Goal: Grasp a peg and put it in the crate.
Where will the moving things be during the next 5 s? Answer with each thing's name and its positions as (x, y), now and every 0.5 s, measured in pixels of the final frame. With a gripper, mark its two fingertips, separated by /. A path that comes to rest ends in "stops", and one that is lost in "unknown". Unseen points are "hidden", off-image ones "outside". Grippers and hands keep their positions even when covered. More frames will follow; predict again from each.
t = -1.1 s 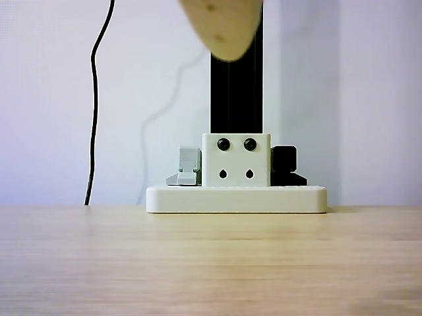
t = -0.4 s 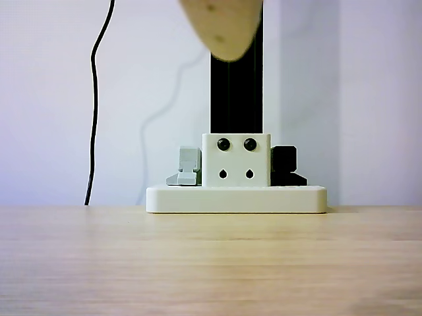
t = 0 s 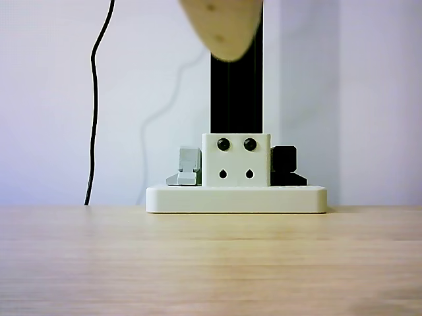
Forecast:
blue clothes peg: hidden hidden (414, 286) (276, 282) (245, 281) (221, 281) (255, 267) hidden (238, 46) (237, 102) (242, 141)
white robot gripper: (228, 57)/(229, 60) (240, 166)/(247, 173) (249, 135)/(273, 151) (242, 182)/(273, 189) (155, 285)/(276, 274) (172, 290)/(272, 271) (228, 275)/(274, 270) outside (224, 38)/(263, 50) (224, 92)/(262, 103) (229, 97)/(262, 107)

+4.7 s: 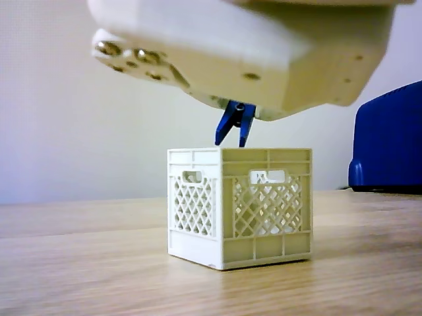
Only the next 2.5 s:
blue clothes peg: (237, 118) (246, 157) (295, 189) (419, 191) hidden hidden
white robot gripper: (224, 107)/(261, 118) (232, 90)/(262, 100) (239, 76)/(263, 86) outside outside outside

